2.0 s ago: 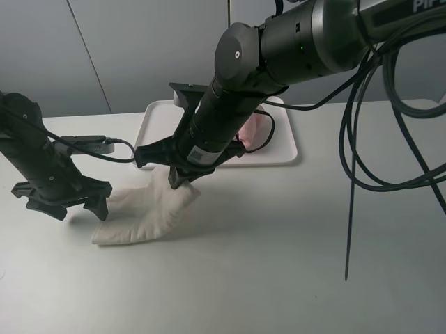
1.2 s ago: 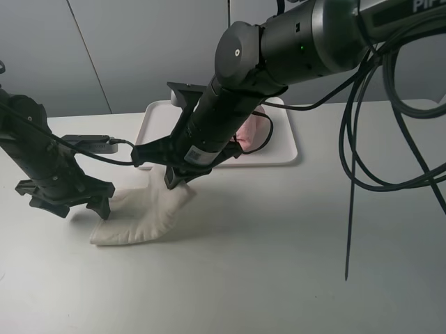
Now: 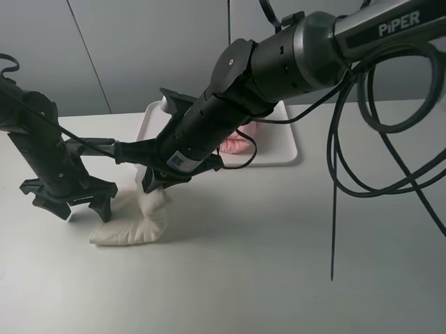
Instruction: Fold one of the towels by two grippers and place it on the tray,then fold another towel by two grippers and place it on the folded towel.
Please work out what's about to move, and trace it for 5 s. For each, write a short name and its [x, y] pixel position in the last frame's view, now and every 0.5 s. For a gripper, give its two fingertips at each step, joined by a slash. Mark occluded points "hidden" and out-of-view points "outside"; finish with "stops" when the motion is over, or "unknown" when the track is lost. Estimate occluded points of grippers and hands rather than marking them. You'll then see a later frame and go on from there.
cream towel: [135, 214] [135, 216] [131, 217] [129, 217] [127, 216] [124, 214] [124, 213] [124, 213] [124, 213] [122, 215] [120, 216]
left gripper: [66, 220]/[106, 222] [66, 220]/[106, 222] [66, 220]/[106, 222] [61, 213]/[102, 216] [53, 179]/[94, 184] [45, 146]/[87, 153] [40, 138]/[83, 147] [42, 137]/[85, 147] [46, 138]/[88, 147] stops
right gripper: [145, 193]/[150, 191] [135, 199]/[140, 198] [121, 199]/[126, 198] [112, 197]/[118, 196] [100, 198]/[106, 196] [80, 200]/[115, 202] [100, 189]/[153, 192] [128, 196]/[174, 198] [129, 205]/[172, 207] [129, 211]/[160, 210] [131, 211]/[144, 209]

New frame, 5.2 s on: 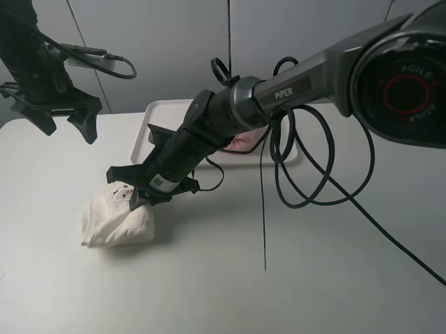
cream towel: [119, 216] [117, 164] [153, 95] [200, 82] [218, 101] [226, 114] stops
left gripper: [49, 136]/[91, 144] [30, 108]/[76, 117] [14, 91]/[63, 100] [10, 87]/[60, 96] [10, 87]/[60, 96] [10, 87]/[60, 97] [10, 87]/[60, 97] outside outside outside outside
right gripper: [132, 210]/[139, 208] [127, 155]/[132, 153] [163, 88]/[168, 86] [208, 76]/[213, 74] [225, 95]/[230, 94] [229, 111]/[245, 114] [239, 99]/[275, 104] [277, 68]/[323, 63] [315, 37]/[370, 21] outside outside

